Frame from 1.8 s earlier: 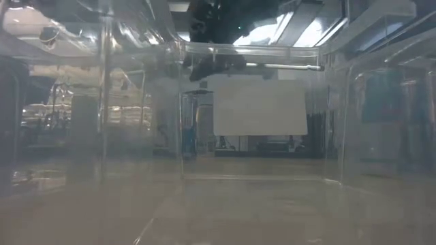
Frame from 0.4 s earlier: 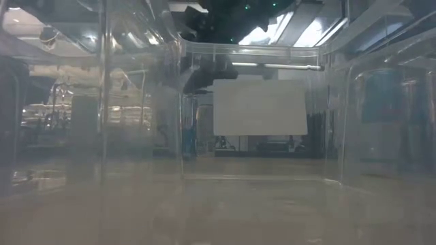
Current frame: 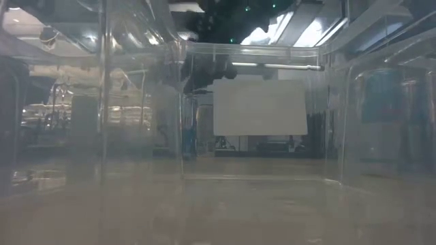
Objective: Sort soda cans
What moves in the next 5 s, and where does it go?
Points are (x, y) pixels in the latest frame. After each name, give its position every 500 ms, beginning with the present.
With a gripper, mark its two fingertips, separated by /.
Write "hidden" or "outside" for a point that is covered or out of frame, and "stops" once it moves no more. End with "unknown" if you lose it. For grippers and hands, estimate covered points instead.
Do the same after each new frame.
blue soda can: (189, 127) (189, 127) (189, 126) (207, 81) (268, 26) (359, 9) (404, 31) (420, 65) (424, 100) (421, 118) (421, 119)
black robot gripper: (174, 91)/(190, 93) (172, 110)/(190, 112) (177, 111)/(192, 113) (201, 59)/(218, 62) (258, 9)/(285, 11) outside outside (405, 32)/(435, 35) (405, 66)/(435, 68) (397, 82)/(435, 83) (381, 43)/(429, 41)

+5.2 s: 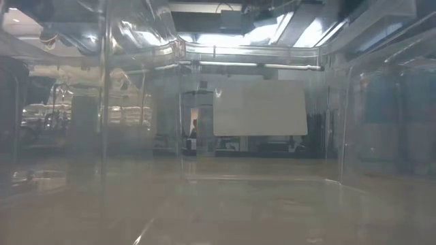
white Celsius can: (328, 127) (328, 127) (328, 127) (328, 127) (328, 127) (328, 127) (328, 127) (328, 127) (328, 127) (328, 127) (308, 102)
black robot gripper: (375, 27)/(426, 24) (308, 36)/(336, 37) (301, 50)/(325, 57) (307, 55)/(324, 71) (308, 56)/(324, 73) (312, 77)/(328, 84) (312, 92)/(330, 98) (311, 100)/(332, 105) (315, 108)/(339, 109) (317, 107)/(338, 108) (297, 76)/(319, 84)

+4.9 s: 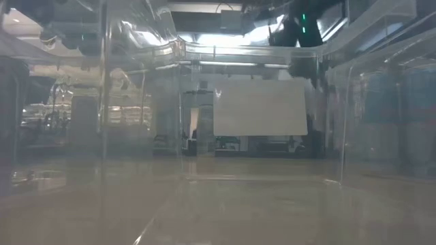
white Celsius can: (314, 109) (281, 76) (278, 37) (274, 8) (244, 4) (236, 36) (228, 68) (221, 93) (211, 97) stops
black robot gripper: (302, 83)/(324, 91) (279, 49)/(298, 57) (275, 10)/(307, 22) outside outside outside outside (198, 47)/(255, 73) (206, 6)/(260, 22) (237, 31)/(302, 46) (232, 39)/(291, 50)

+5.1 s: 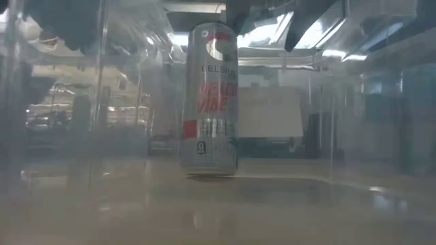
white Celsius can: (211, 99) (213, 95) (218, 96) (223, 97) (224, 104) (224, 110) stops
clear plastic bin with white label: (262, 117) (261, 116) (262, 116) (264, 116) (276, 112) (288, 105) stops
black robot gripper: (231, 41)/(288, 51) (244, 19)/(315, 29) (247, 45)/(311, 54) (251, 71)/(307, 79) (246, 74)/(289, 86) (241, 71)/(279, 82) outside outside outside outside outside

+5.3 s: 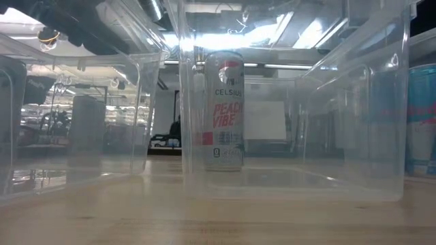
white Celsius can: hidden hidden hidden hidden hidden hidden hidden hidden hidden (253, 24) (264, 43)

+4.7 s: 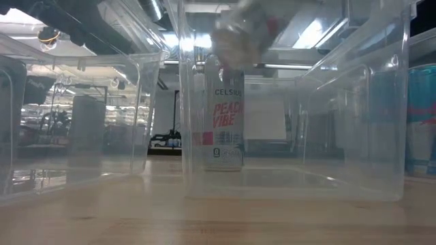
white Celsius can: (224, 111) (225, 111) (225, 112) (227, 112) (229, 112) (230, 112) (230, 112) (235, 112) (239, 112) stops
white Celsius can: (253, 24) (271, 55) (289, 85) (285, 90) (280, 94) (276, 99) (281, 107) (283, 111) stops
clear plastic bin with white label: (290, 103) (294, 103) (297, 103) (301, 103) (304, 103) (308, 103) (308, 103) (318, 103) (324, 103) stops
black robot gripper: outside outside (274, 61)/(313, 66) (269, 63)/(308, 69) (263, 64)/(304, 72) (258, 66)/(300, 75) (263, 78)/(305, 85) (261, 80)/(313, 89) outside outside outside

